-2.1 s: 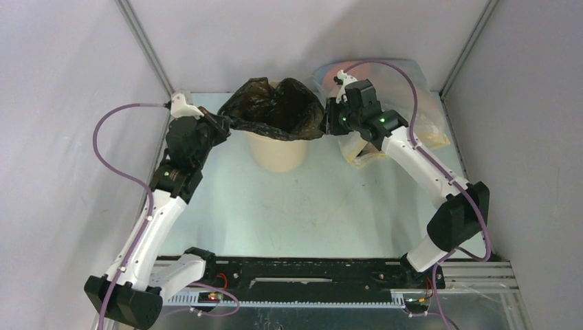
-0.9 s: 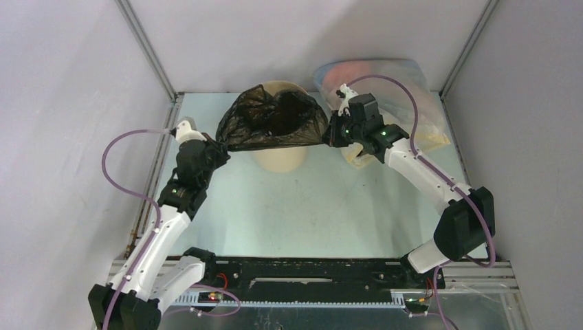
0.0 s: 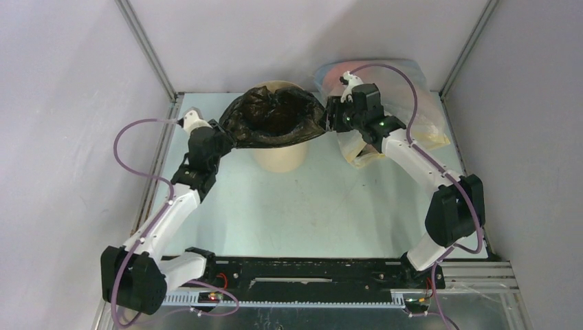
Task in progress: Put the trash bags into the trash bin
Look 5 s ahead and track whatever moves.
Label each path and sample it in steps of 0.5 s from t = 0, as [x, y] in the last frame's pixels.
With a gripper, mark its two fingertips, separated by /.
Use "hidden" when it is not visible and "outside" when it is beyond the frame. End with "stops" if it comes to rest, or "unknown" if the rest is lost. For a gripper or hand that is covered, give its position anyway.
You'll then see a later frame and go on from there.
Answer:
robot's left gripper: [221, 138]/[230, 132] [206, 140]/[226, 129] [208, 107]/[236, 105] [225, 97]/[249, 102] [232, 95]/[249, 100] [237, 98]/[247, 101] [235, 91]/[235, 91] [230, 95]/[230, 95] [235, 85]/[235, 85] [240, 92]/[241, 92] [242, 93]/[243, 93]
robot's right gripper: [318, 122]/[330, 121] [317, 113]/[335, 108] [303, 99]/[317, 90] [298, 100]/[307, 91] [298, 99]/[305, 93] [300, 96]/[302, 94] [310, 86]/[310, 86] [316, 83]/[316, 83] [315, 79]/[315, 79] [312, 88]/[312, 88] [308, 107]/[308, 107]

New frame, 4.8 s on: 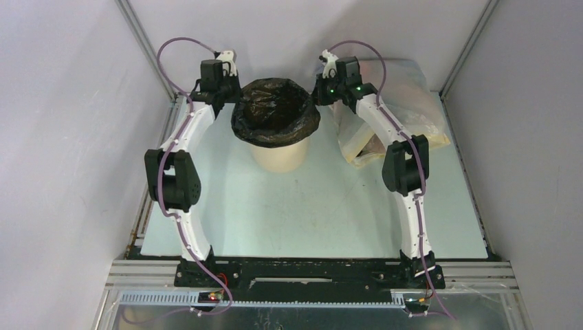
black trash bag: [275, 112] [278, 117] [281, 126] [281, 128] stops
beige trash bin: [277, 127] [279, 130] [283, 139] stops
robot's left gripper: [241, 93]/[242, 93] [249, 96]/[249, 96] [255, 106]/[255, 106] [248, 103]/[248, 103] [251, 117]/[251, 117] [251, 123]/[251, 123] [231, 111]/[242, 106] [216, 144]/[231, 136] [221, 158]/[231, 148] [229, 155]/[237, 145] [234, 153]/[240, 146]
robot's right gripper: [309, 101]/[309, 101] [309, 113]/[309, 113] [314, 115]/[314, 115] [314, 116]/[314, 116] [313, 124]/[313, 124] [313, 124]/[313, 124] [319, 114]/[331, 114] [335, 127]/[352, 128] [328, 149]/[341, 153] [319, 147]/[329, 152] [318, 150]/[327, 155]

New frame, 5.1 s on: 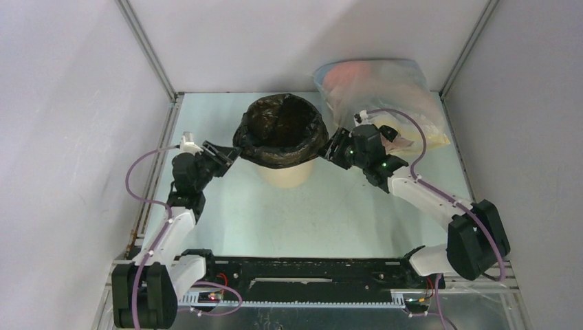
robot's left gripper: [236, 154]/[240, 148] [241, 166]/[245, 161] [236, 165]/[241, 159] [234, 172]/[243, 163] [253, 179]/[256, 166] [256, 178]/[258, 163] [264, 179]/[265, 164] [266, 183]/[269, 168] [264, 194]/[268, 179] [251, 185]/[256, 172] [229, 175]/[232, 159]
robot's right gripper: [317, 151]/[326, 156] [315, 158]/[324, 162] [321, 156]/[333, 160] [303, 176]/[321, 180] [293, 169]/[307, 181] [293, 165]/[305, 179] [289, 163]/[301, 176] [288, 172]/[301, 184] [292, 169]/[307, 179] [303, 159]/[318, 167] [329, 145]/[342, 156]

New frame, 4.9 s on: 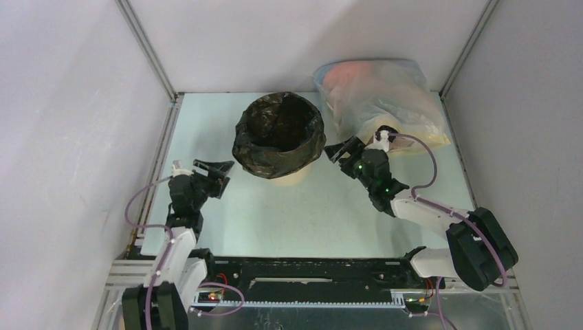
robot's left gripper: [228, 177]/[232, 162] [226, 156]/[229, 140] [228, 153]/[230, 138] [239, 158]/[241, 144] [238, 166]/[242, 152] [219, 160]/[226, 145] [222, 163]/[231, 149] [226, 162]/[235, 150] stops
robot's right gripper: [326, 147]/[339, 158] [328, 127]/[338, 137] [326, 125]/[333, 134] [321, 134]/[328, 143] [326, 142]/[334, 151] [330, 130]/[337, 133] [301, 113]/[301, 113] [283, 133]/[283, 133] [287, 152]/[287, 152] [292, 167]/[292, 167] [294, 174]/[294, 174]

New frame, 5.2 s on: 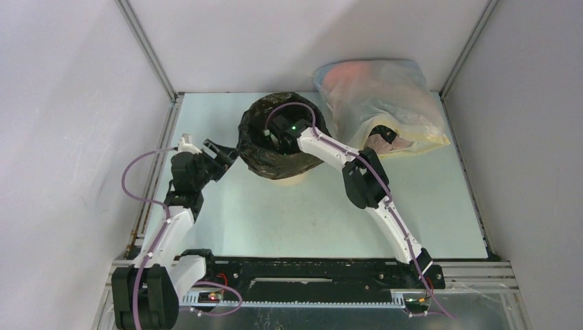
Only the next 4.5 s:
black trash bag: [282, 135] [281, 142] [299, 131] stops
beige trash bin: [284, 139] [284, 147] [300, 137] stops
robot's left gripper: [229, 162]/[240, 150] [235, 166]/[246, 154] [237, 167]/[247, 155] [236, 166]/[246, 154] [230, 166]/[243, 155] [222, 168]/[238, 158] [204, 172]/[226, 164] [188, 175]/[212, 166] [190, 168]/[215, 162] [189, 164]/[213, 158]
robot's right gripper: [293, 175]/[293, 175] [283, 185]/[283, 185] [312, 161]/[312, 161] [297, 165]/[297, 165] [308, 129]/[315, 126] [355, 149]/[384, 144] [380, 162]/[408, 166] [389, 169]/[415, 171] [387, 160]/[412, 163] [388, 159]/[413, 161]

